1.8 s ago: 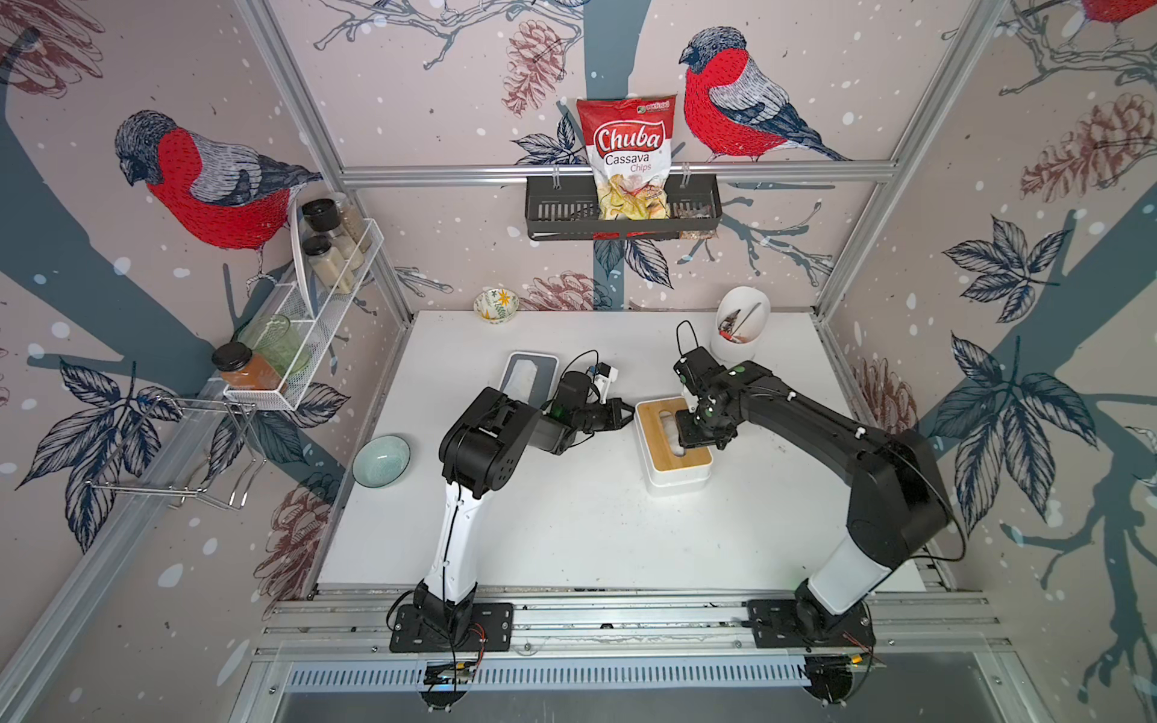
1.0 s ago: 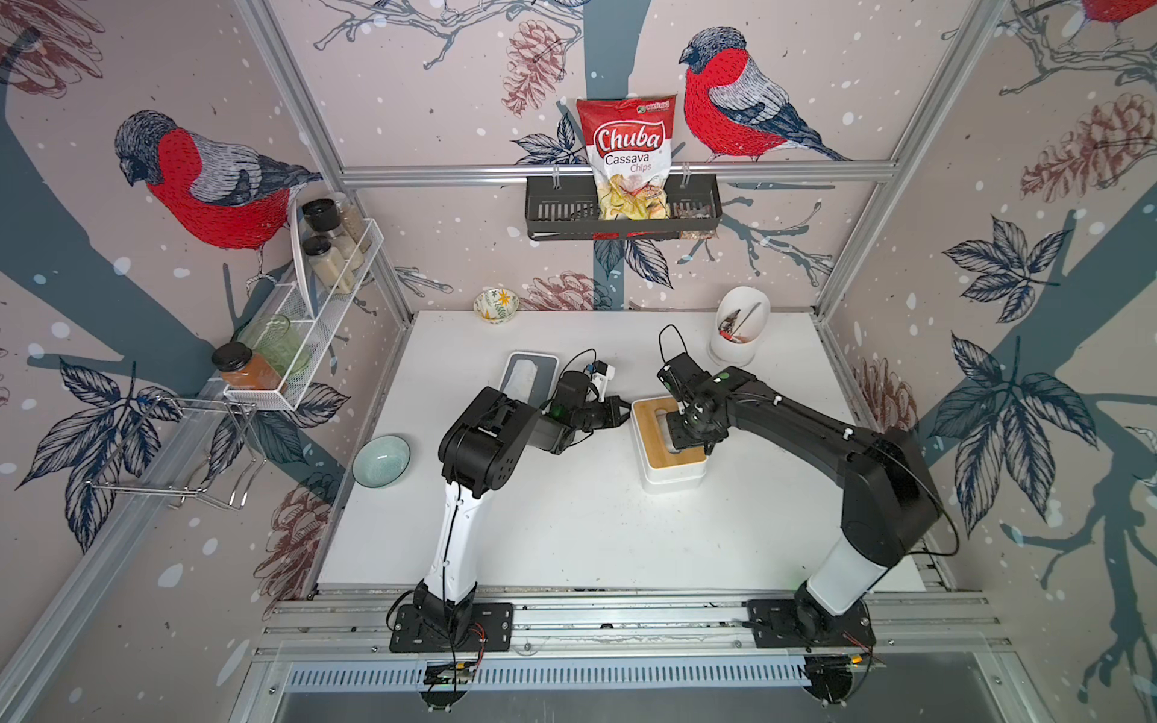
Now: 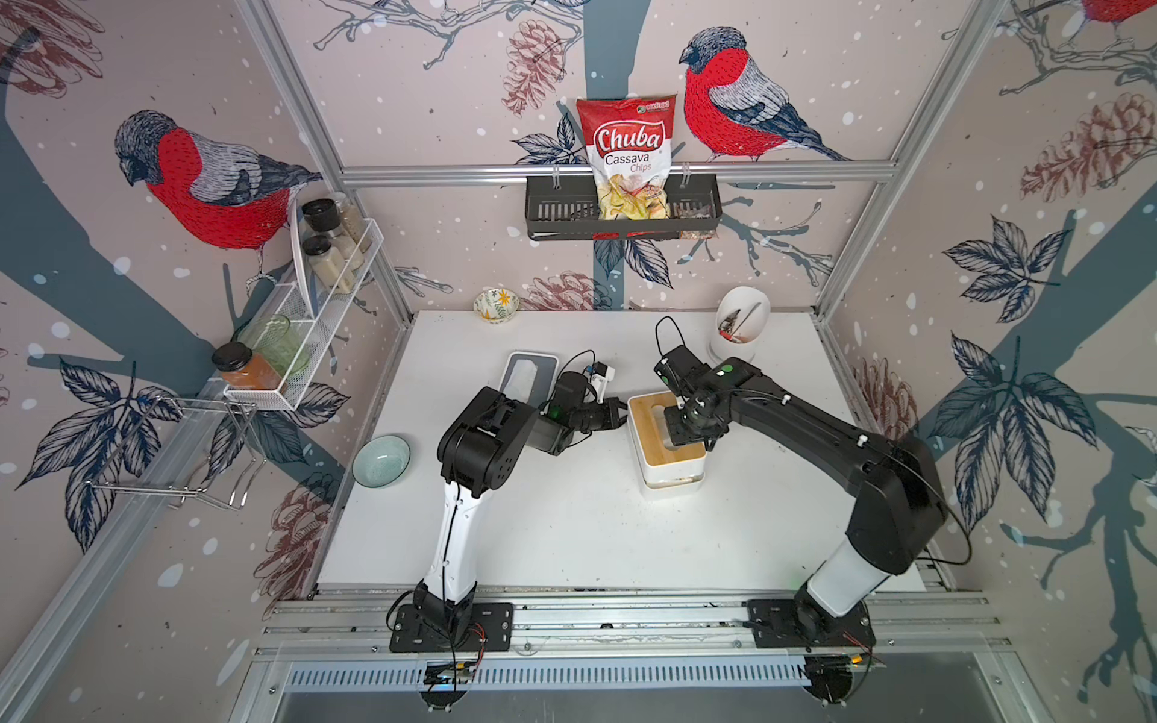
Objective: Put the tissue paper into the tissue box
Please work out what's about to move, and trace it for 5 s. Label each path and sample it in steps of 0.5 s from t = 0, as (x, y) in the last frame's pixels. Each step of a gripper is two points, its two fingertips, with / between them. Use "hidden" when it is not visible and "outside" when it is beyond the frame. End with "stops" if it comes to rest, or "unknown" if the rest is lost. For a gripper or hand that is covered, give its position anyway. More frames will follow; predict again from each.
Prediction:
white tissue box with yellow lid: (665, 441) (669, 440) (670, 439) (671, 439) (673, 439) (675, 442) (676, 448) (676, 448) (675, 442) (671, 429) (666, 414)
white tissue paper: (665, 430) (668, 430) (669, 432) (670, 432) (672, 430) (675, 432) (675, 436) (674, 435) (673, 430) (670, 418) (666, 404)

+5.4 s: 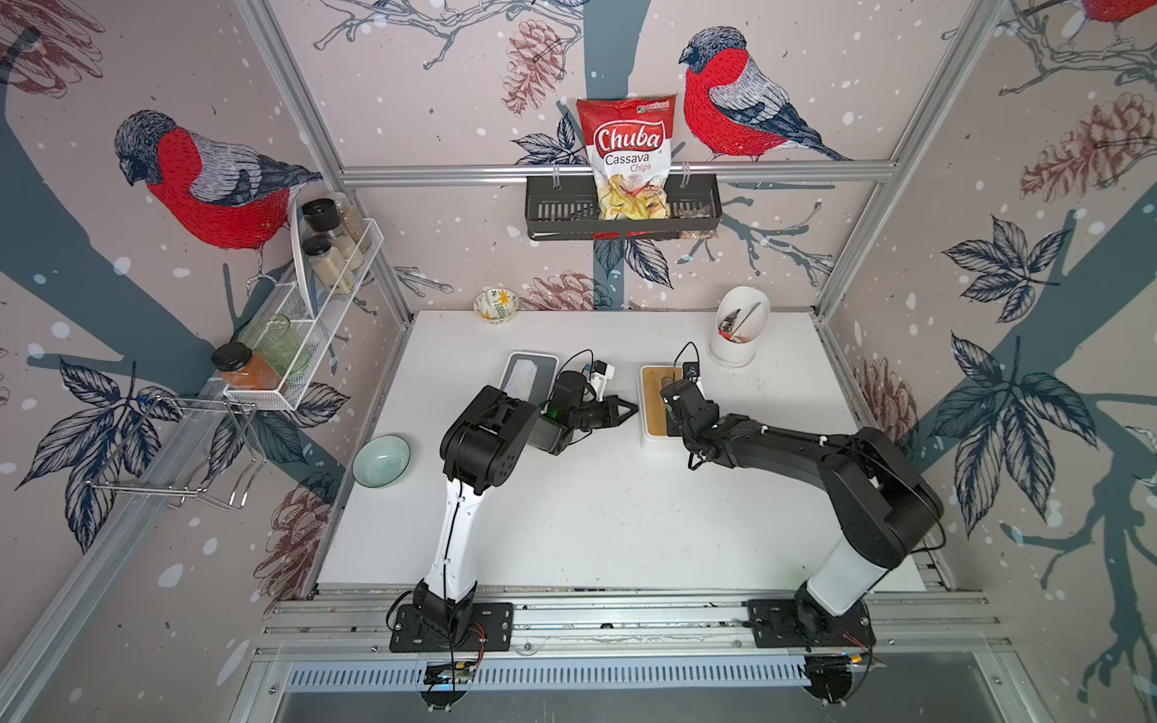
white tissue box with yellow lid: (663, 407) (668, 431) (669, 437) (667, 435) stops
white tissue paper: (663, 399) (666, 427) (667, 434) (666, 431) stops
robot's left gripper: (638, 409)/(638, 409) (622, 389)/(624, 389) (644, 391)/(646, 392) (649, 396)/(651, 396) (636, 397)/(638, 397) stops
robot's right gripper: (676, 414)/(697, 413) (673, 430)/(705, 426) (687, 424)/(715, 423) (682, 434)/(698, 433) (674, 419)/(691, 419) (677, 429)/(692, 428) (664, 448)/(681, 444) (662, 437)/(673, 435) (668, 431)/(670, 431) (676, 441)/(691, 439) (660, 427)/(679, 422)

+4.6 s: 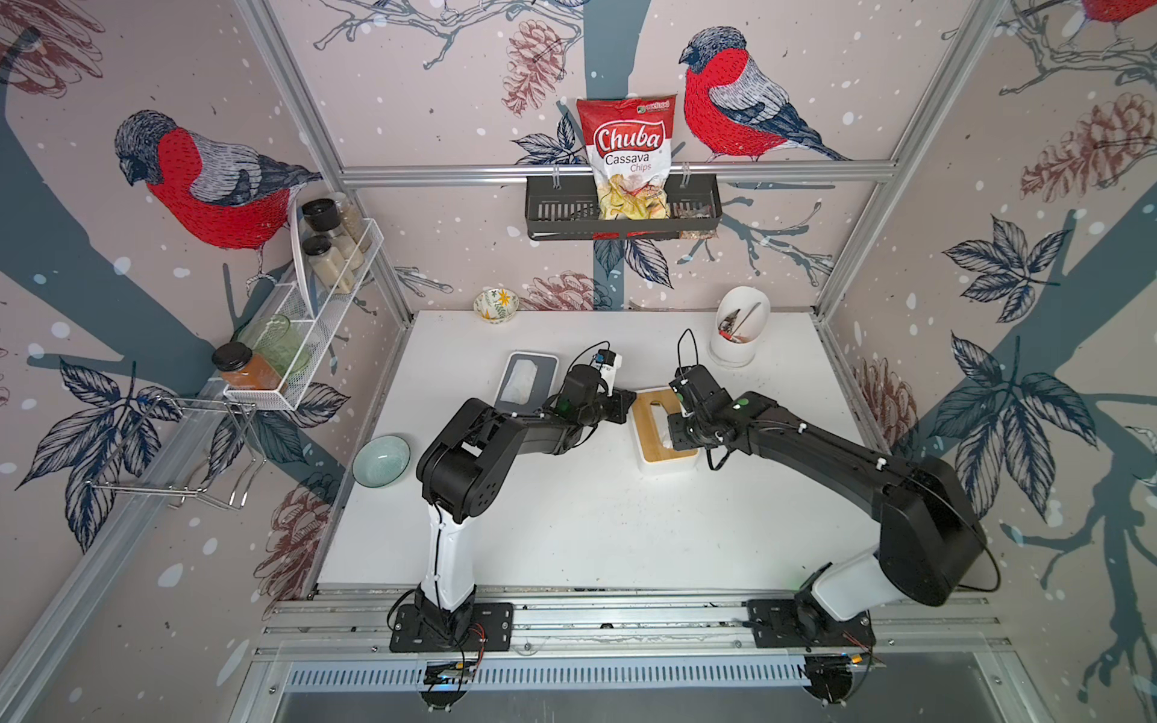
white tissue box with yellow lid: (663, 428) (663, 428) (663, 428) (663, 428) (663, 428) (663, 428) (663, 428) (663, 428) (663, 428) (662, 428) (639, 419)
white tissue paper: (662, 425) (662, 425) (663, 425) (665, 425) (665, 425) (665, 425) (665, 425) (665, 423) (665, 421) (665, 420) (641, 410)
robot's left gripper: (634, 395)/(636, 395) (634, 395)/(636, 395) (634, 395)/(636, 396) (634, 395)/(636, 396) (634, 395)/(636, 395) (634, 395)/(637, 395) (634, 395)/(637, 395) (620, 392)/(622, 392) (537, 371)/(542, 371) (502, 386)/(506, 384) (510, 378)/(514, 376)
robot's right gripper: (671, 432)/(692, 429) (658, 430)/(676, 424) (665, 424)/(671, 422) (677, 420)/(681, 420) (664, 411)/(688, 408) (661, 428)/(681, 419) (667, 423)/(675, 419) (664, 410)/(688, 404) (697, 407)/(726, 411) (685, 431)/(710, 436) (654, 427)/(667, 429)

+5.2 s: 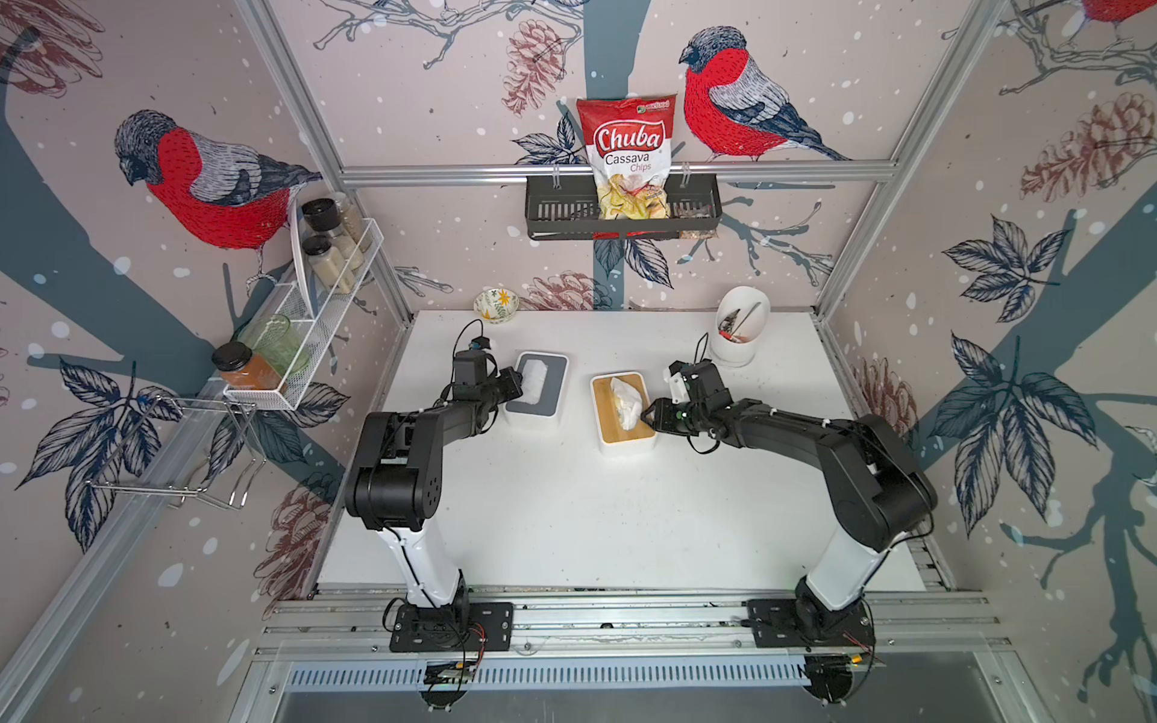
white tissue box with grey lid: (537, 389) (557, 394) (554, 394) (557, 392) (564, 394) (562, 396) (565, 394) stops
white tissue paper: (533, 381) (550, 387) (550, 387) (555, 385) (564, 387) stops
robot's left gripper: (518, 378)/(522, 377) (536, 388)/(540, 386) (551, 387)/(554, 386) (559, 389)/(563, 388) (567, 393)/(571, 393) (565, 397)/(568, 396) (570, 392)/(573, 391) (577, 382)/(581, 382) (546, 378)/(558, 376) (526, 402)/(535, 397) (539, 398)/(546, 394)
robot's right gripper: (642, 417)/(654, 420) (635, 402)/(646, 404) (627, 401)/(638, 403) (627, 399)/(639, 402) (635, 407)/(656, 410) (627, 436)/(657, 433) (626, 426)/(655, 423) (654, 412)/(684, 412) (678, 390)/(709, 395) (651, 380)/(676, 384) (643, 379)/(665, 383)

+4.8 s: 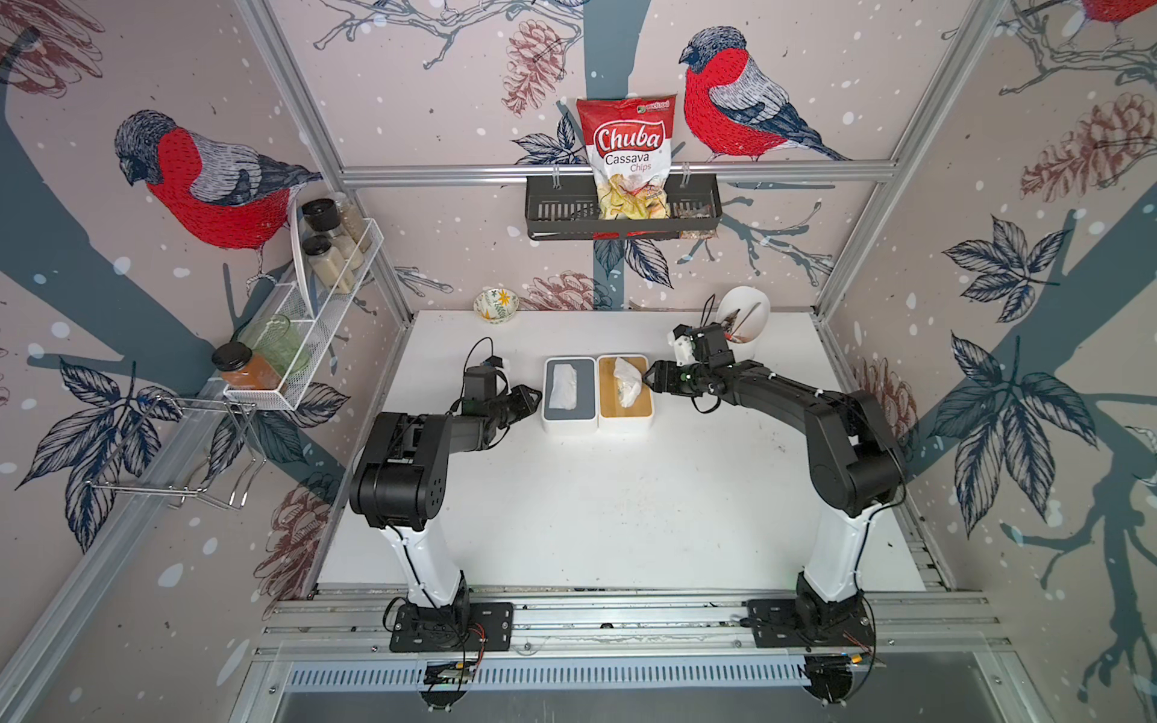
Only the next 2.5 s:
robot's left gripper: (534, 399)/(542, 395) (533, 391)/(545, 387) (483, 400)/(519, 395) (450, 420)/(491, 414) (442, 411)/(485, 404) (447, 406)/(490, 402)
robot's right gripper: (642, 379)/(664, 383) (661, 369)/(691, 372) (722, 369)/(766, 376) (775, 384)/(821, 401) (779, 404)/(824, 417) (769, 399)/(814, 409)

